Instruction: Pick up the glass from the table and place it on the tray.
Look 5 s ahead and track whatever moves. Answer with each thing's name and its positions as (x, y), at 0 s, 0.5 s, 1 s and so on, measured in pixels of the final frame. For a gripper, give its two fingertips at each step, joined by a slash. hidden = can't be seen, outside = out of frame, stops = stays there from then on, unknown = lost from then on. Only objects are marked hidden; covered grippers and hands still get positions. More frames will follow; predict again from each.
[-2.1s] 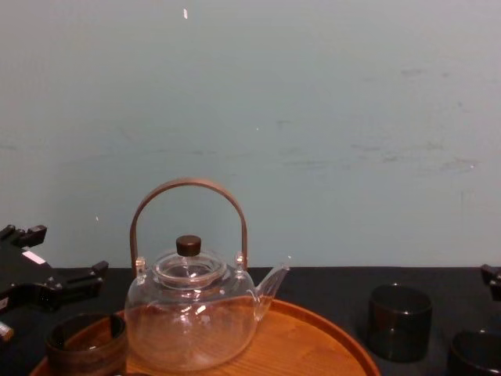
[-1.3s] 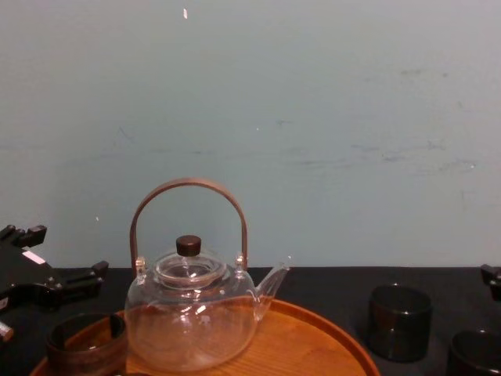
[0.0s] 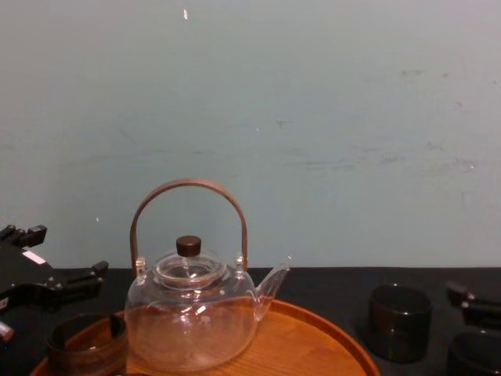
smoky glass cup: (481, 370) (481, 370) (481, 370) (481, 370) (481, 370) (481, 370) (480, 367) (480, 366) (479, 364) (477, 362) (450, 338)
right gripper: (451, 291)/(499, 262) (454, 340)/(499, 305) (486, 362)/(499, 326) outside outside outside outside (452, 374)/(497, 347) (451, 374)/(496, 348) (451, 374)/(493, 347) (417, 357)/(461, 324)

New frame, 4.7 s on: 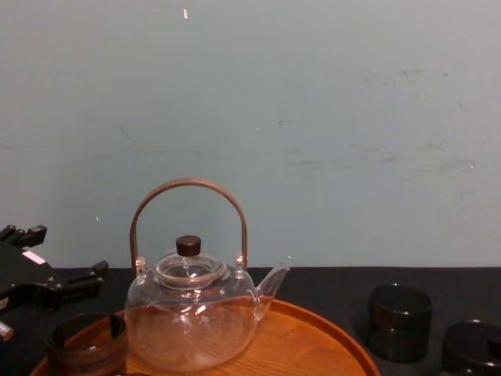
smoky glass cup: (476, 361) (432, 323) (346, 341) (270, 359) (238, 374) (221, 374) (220, 374) stops
right gripper: (452, 374)/(491, 347) (394, 344)/(441, 308) (317, 361)/(355, 320) (247, 374)/(279, 335) (212, 374)/(248, 359) (195, 374)/(232, 369) (194, 374)/(231, 372) (193, 374)/(231, 374) (190, 374)/(232, 374) (187, 374)/(233, 374) (218, 374)/(265, 374)

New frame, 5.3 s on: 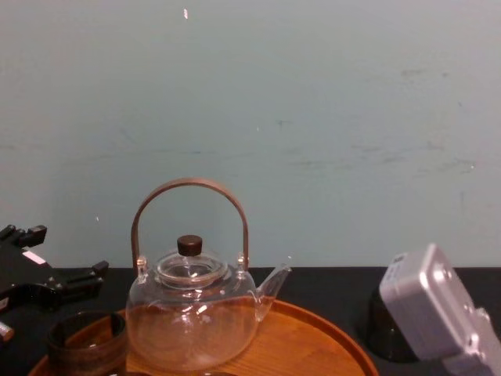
right gripper: (239, 374)/(287, 374) (301, 374)/(346, 371) (409, 374)/(454, 354) (444, 370)/(494, 339) (429, 354)/(481, 323) (399, 331)/(448, 303) (393, 317)/(440, 291) (386, 313)/(433, 288) (379, 313)/(421, 290) (377, 313)/(418, 290) (375, 313)/(415, 291)

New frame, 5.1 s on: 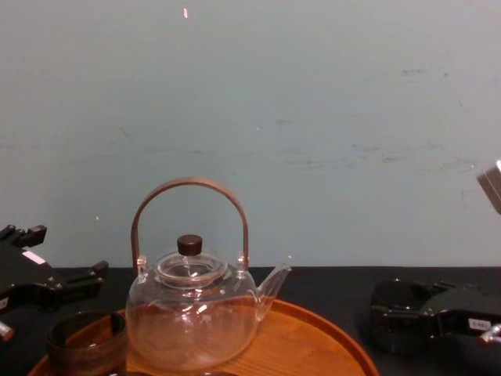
smoky glass cup: (402, 317) (402, 317) (402, 317) (402, 314) (386, 281) (344, 284) (296, 298) (280, 321) (281, 339) (283, 344) (282, 347)
right gripper: (374, 313)/(414, 291) (374, 313)/(414, 291) (374, 313)/(414, 291) (375, 309)/(413, 287) (359, 281)/(400, 253) (318, 285)/(358, 254) (272, 300)/(310, 266) (255, 322)/(293, 287) (254, 341)/(292, 304) (258, 348)/(294, 309) (258, 348)/(295, 308)

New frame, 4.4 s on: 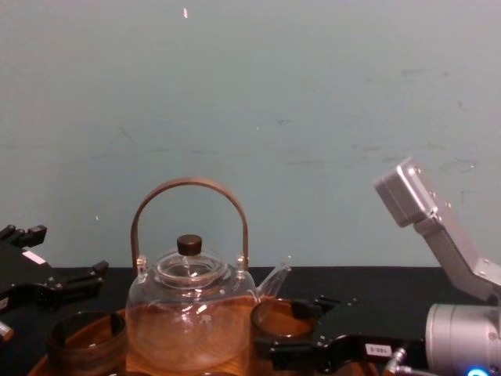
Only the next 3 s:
right gripper: (258, 348)/(294, 309) (258, 348)/(295, 308) (258, 348)/(296, 307) (291, 313)/(331, 276) (325, 278)/(366, 244) (356, 262)/(401, 232) (386, 258)/(434, 231)

